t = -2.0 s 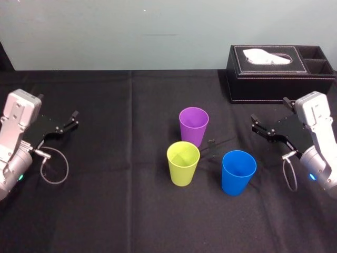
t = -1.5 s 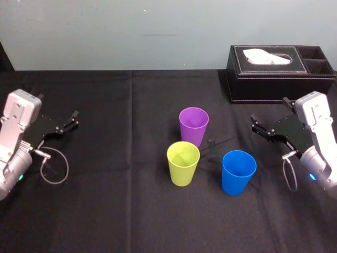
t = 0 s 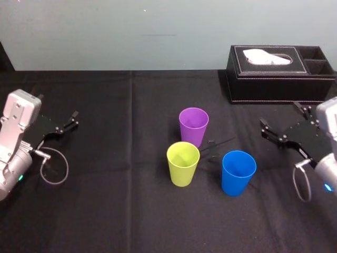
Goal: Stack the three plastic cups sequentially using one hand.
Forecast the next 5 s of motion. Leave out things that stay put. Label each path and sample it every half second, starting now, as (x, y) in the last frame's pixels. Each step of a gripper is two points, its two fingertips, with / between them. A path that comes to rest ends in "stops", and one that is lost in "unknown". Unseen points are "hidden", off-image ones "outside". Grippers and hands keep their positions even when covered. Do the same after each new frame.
robot's right gripper: (262, 119)/(293, 105) (269, 136)/(299, 119) (272, 160)/(297, 139) (269, 184)/(290, 161) (252, 190)/(272, 167) (240, 188)/(259, 165) (231, 183)/(251, 160) (224, 179)/(243, 157) (225, 178)/(243, 158) (227, 175)/(241, 160) (228, 173)/(242, 157)

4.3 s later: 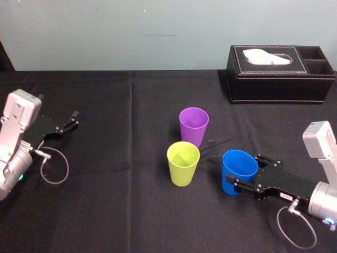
blue plastic cup: (239, 172) (240, 170) (242, 155) (234, 130) (217, 109) (205, 102) (199, 102) (197, 103) (196, 106) (195, 111) (194, 123)
robot's right gripper: (226, 176)/(241, 159) (227, 175)/(241, 160) (231, 161)/(247, 144) (222, 133)/(239, 116) (204, 111)/(220, 94) (191, 104)/(206, 88) (187, 104)/(202, 89) (186, 106)/(201, 91) (185, 109)/(199, 95) (184, 110)/(200, 94) (183, 112)/(203, 92)

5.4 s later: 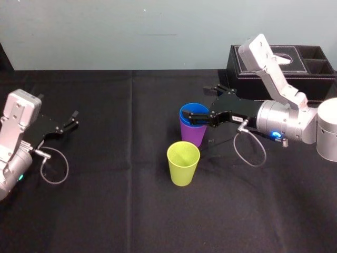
robot's right gripper: (183, 112)/(203, 92) (187, 112)/(207, 91) (204, 138)/(224, 115) (209, 168)/(227, 143) (199, 187)/(216, 161) (192, 188)/(208, 163) (184, 183)/(200, 158) (177, 177)/(193, 153) (169, 172)/(185, 148) (171, 170)/(185, 150) (172, 169)/(184, 151)

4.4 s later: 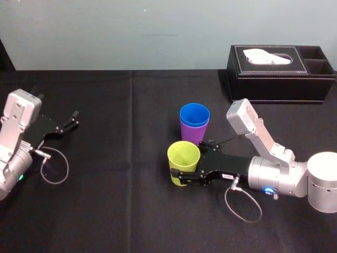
lime green plastic cup: (183, 162) (184, 162) (185, 159) (191, 143) (199, 115) (201, 100) (199, 98) (197, 100) (196, 101) (195, 110) (194, 119)
robot's right gripper: (171, 171)/(185, 149) (172, 169)/(184, 151) (172, 169)/(184, 151) (179, 152)/(191, 134) (186, 120)/(200, 103) (190, 103)/(204, 88) (187, 102)/(201, 87) (186, 104)/(199, 90) (185, 107)/(198, 92) (183, 108)/(200, 90) (183, 109)/(201, 89)

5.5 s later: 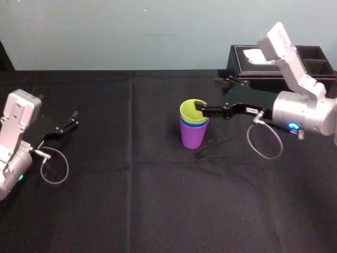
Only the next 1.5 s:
robot's right gripper: (195, 104)/(215, 83) (233, 102)/(255, 85) (249, 113)/(273, 98) (249, 112)/(272, 98)

